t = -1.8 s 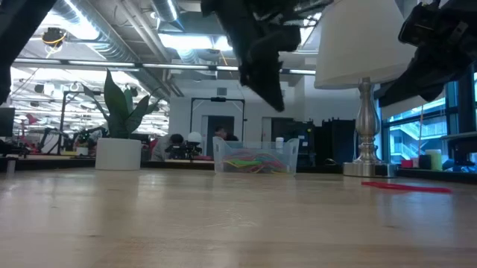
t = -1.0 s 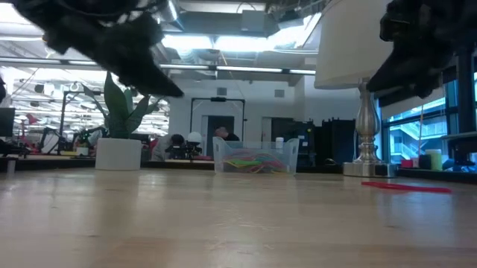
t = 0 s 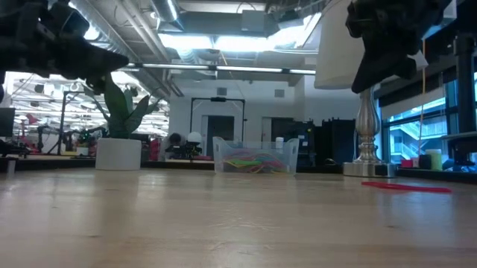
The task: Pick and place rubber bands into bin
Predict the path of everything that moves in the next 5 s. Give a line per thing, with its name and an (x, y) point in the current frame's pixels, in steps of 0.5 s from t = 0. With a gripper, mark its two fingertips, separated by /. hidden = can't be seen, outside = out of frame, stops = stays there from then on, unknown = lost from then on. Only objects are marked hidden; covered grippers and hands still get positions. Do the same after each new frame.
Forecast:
red rubber band: (406, 188) (406, 188) (406, 188) (406, 188) (406, 188) (389, 176) (309, 124) (265, 114) (268, 145) (270, 163) (269, 162)
robot's left gripper: (128, 62)/(128, 62) (123, 53)/(123, 53) (122, 63)/(122, 63) stops
robot's right gripper: (353, 92)/(354, 92) (354, 92)/(354, 93) (353, 93)/(353, 94) (370, 141)/(376, 142) (388, 187)/(395, 184) (387, 197)/(388, 197) (282, 100)/(282, 100) (256, 111)/(256, 111) (267, 141)/(272, 141) (267, 122)/(278, 122) (259, 124)/(270, 126)

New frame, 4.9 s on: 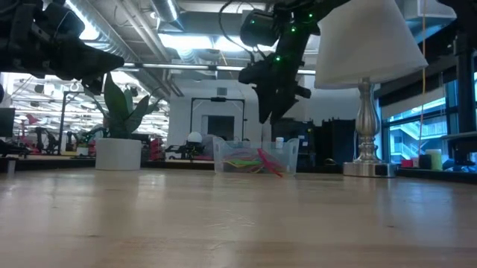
red rubber band: (269, 162) (269, 162) (268, 162) (262, 160) (258, 147) (265, 137) (270, 149) (272, 159) stops
clear plastic bin: (256, 157) (256, 157) (254, 157) (258, 156) (266, 157) stops
robot's right gripper: (261, 123)/(271, 124) (258, 139)/(268, 140) (252, 149)/(260, 151) (250, 153)/(254, 153) (249, 136)/(249, 136) (266, 119)/(266, 119) (282, 146)/(285, 145) (268, 121)/(279, 121) (261, 86)/(266, 89) (317, 94)/(317, 94) (350, 71)/(350, 71)

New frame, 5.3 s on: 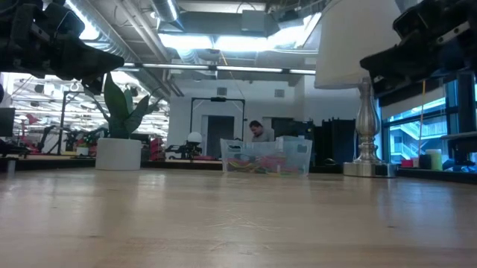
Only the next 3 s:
robot's right gripper: (362, 62)/(362, 62) (379, 68)/(378, 68) (390, 62)/(390, 62) (407, 50)/(406, 50) (398, 55)/(396, 56) stops

